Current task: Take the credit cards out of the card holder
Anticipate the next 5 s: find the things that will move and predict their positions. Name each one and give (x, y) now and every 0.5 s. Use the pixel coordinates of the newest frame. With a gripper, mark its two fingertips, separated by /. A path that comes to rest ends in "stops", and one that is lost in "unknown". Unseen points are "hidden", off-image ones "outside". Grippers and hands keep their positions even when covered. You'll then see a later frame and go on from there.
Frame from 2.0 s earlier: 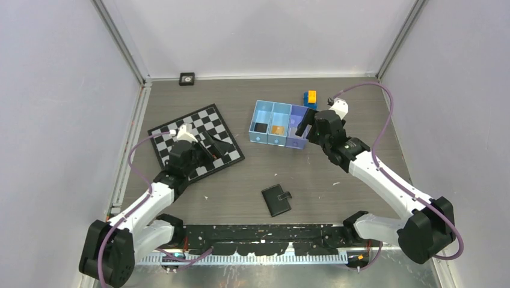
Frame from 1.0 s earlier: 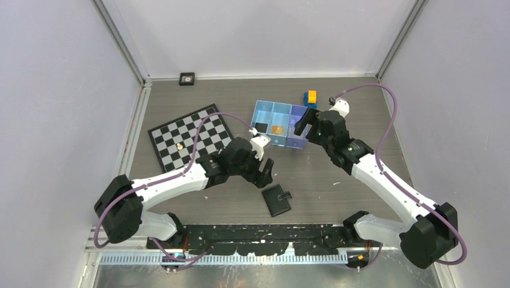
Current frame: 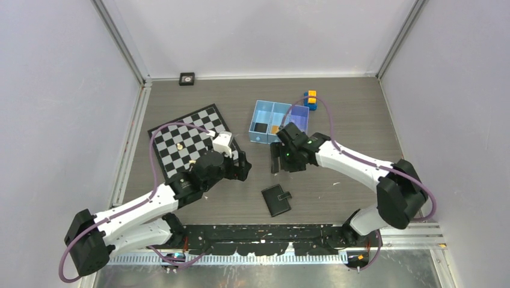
black card holder: (276, 200) (275, 201) (274, 203) (274, 203) (274, 203) (272, 203) (270, 187) (268, 171) (270, 165) stops
robot's left gripper: (231, 159)/(251, 164) (229, 157)/(249, 162) (229, 157)/(249, 162) (234, 163)/(252, 169) (233, 161)/(253, 166) (228, 157)/(249, 161) (231, 159)/(250, 163) (253, 169)/(271, 182) (257, 168)/(275, 185) (257, 170)/(260, 172) (247, 164)/(259, 171)
robot's right gripper: (273, 172)/(290, 171) (278, 191)/(293, 187) (280, 191)/(280, 191) (273, 173)/(287, 172) (280, 196)/(300, 193) (280, 197)/(281, 197) (277, 161)/(277, 161) (270, 161)/(270, 161) (267, 162)/(267, 163) (269, 156)/(271, 157) (276, 146)/(287, 152)

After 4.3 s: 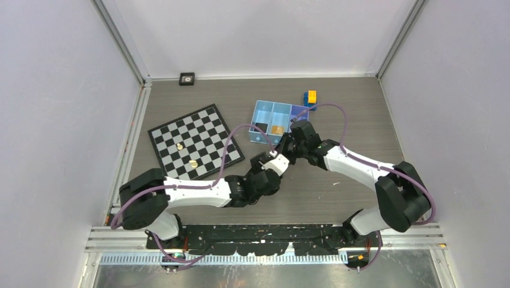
black card holder: (272, 161) (270, 163) (269, 164) (268, 166) (269, 167) (270, 168) (264, 168) (264, 162) (266, 160) (264, 160) (261, 157)
robot's left gripper: (258, 170)/(268, 178) (253, 168)/(254, 169) (248, 168)/(265, 181) (249, 164)/(268, 175) (258, 165)/(270, 171) (262, 166)/(266, 168) (255, 171)/(257, 172) (257, 160)/(259, 161) stops
robot's right gripper: (268, 159)/(269, 160) (274, 149)/(282, 154) (279, 147)/(291, 154) (284, 144)/(298, 152) (282, 145)/(296, 153) (282, 145)/(295, 153) (284, 150)/(297, 157) (279, 149)/(294, 158) (278, 148)/(289, 156) (273, 146)/(281, 152) (269, 147)/(275, 153)

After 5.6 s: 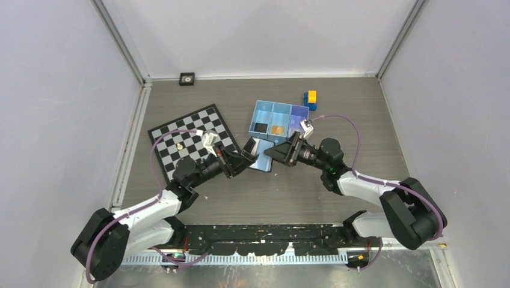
robot's left gripper: (253, 158)/(254, 159) (249, 157)/(250, 158) (249, 159)/(250, 159) (248, 157)/(258, 161) (251, 160)/(260, 164) (251, 160)/(256, 162) (251, 160)/(254, 161) (229, 157)/(247, 157) (235, 161)/(252, 162) (245, 159)/(245, 159) (243, 156)/(244, 156)
robot's right gripper: (264, 151)/(267, 155) (265, 151)/(266, 153) (265, 154)/(266, 154) (264, 157)/(264, 157) (263, 159)/(263, 159) (261, 158)/(264, 160) (261, 158)/(263, 159) (266, 162)/(267, 163) (267, 162)/(267, 162) (264, 161)/(270, 163) (262, 157)/(274, 161)

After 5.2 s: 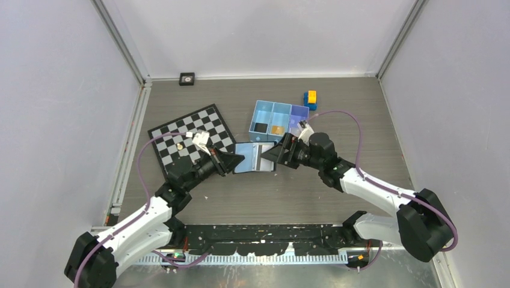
robot's left gripper: (242, 155)/(243, 155) (243, 155)/(244, 155) (226, 154)/(233, 152) (235, 155)/(241, 156) (254, 164)/(259, 166) (245, 161)/(249, 160) (239, 162)/(243, 161) (242, 155)/(245, 155) (256, 159)/(258, 160) (259, 157)/(259, 157) (256, 154)/(256, 154)
robot's right gripper: (262, 155)/(274, 159) (261, 156)/(263, 157) (264, 159)/(265, 160) (267, 161)/(268, 161) (265, 161)/(266, 162) (266, 158)/(267, 159) (268, 157)/(269, 158) (266, 159)/(267, 160) (260, 160)/(261, 160) stops

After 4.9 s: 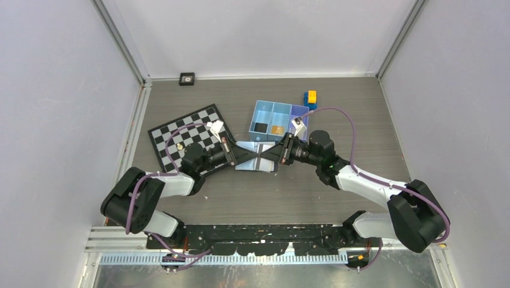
black card holder: (256, 157) (254, 157) (253, 156) (255, 156) (257, 155) (262, 153) (269, 152) stops
silver card with black stripe: (265, 158) (264, 158) (262, 158) (263, 157) (265, 156) (269, 155) (275, 154) (276, 153) stops
robot's left gripper: (258, 154)/(258, 154) (254, 154)/(255, 154) (250, 153)/(250, 153) (248, 152)/(248, 152) (242, 153)/(247, 155) (246, 137)/(254, 136) (255, 153)/(263, 156) (255, 154)/(263, 157) (262, 159)/(268, 161) (265, 159)/(270, 160) (264, 156)/(266, 156)
robot's right gripper: (260, 155)/(261, 156) (259, 157)/(260, 157) (259, 157)/(260, 158) (259, 158)/(261, 158) (262, 157)/(263, 158) (267, 153)/(268, 154) (273, 154)/(275, 154) (274, 154)/(276, 154) (275, 152)/(276, 153) (273, 153)/(274, 153) (272, 149)/(273, 150)

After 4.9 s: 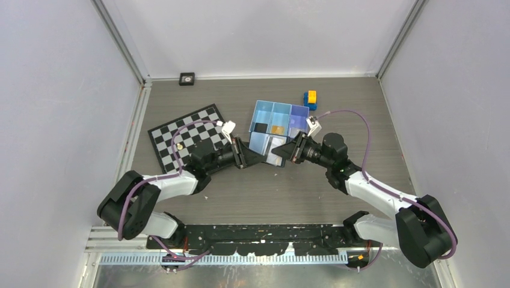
silver card with black stripe: (276, 151) (274, 146) (272, 145) (270, 146) (269, 148) (269, 148) (269, 149) (269, 150) (269, 150) (261, 147) (255, 146)
robot's left gripper: (264, 157)/(266, 157) (266, 156)/(266, 156) (263, 154)/(263, 154) (260, 154)/(260, 154) (259, 154)/(259, 154) (256, 148)/(256, 148) (254, 148)/(255, 148) (260, 152)/(262, 152) (261, 151)/(261, 151) (253, 147)/(253, 147) (245, 145)/(245, 145)

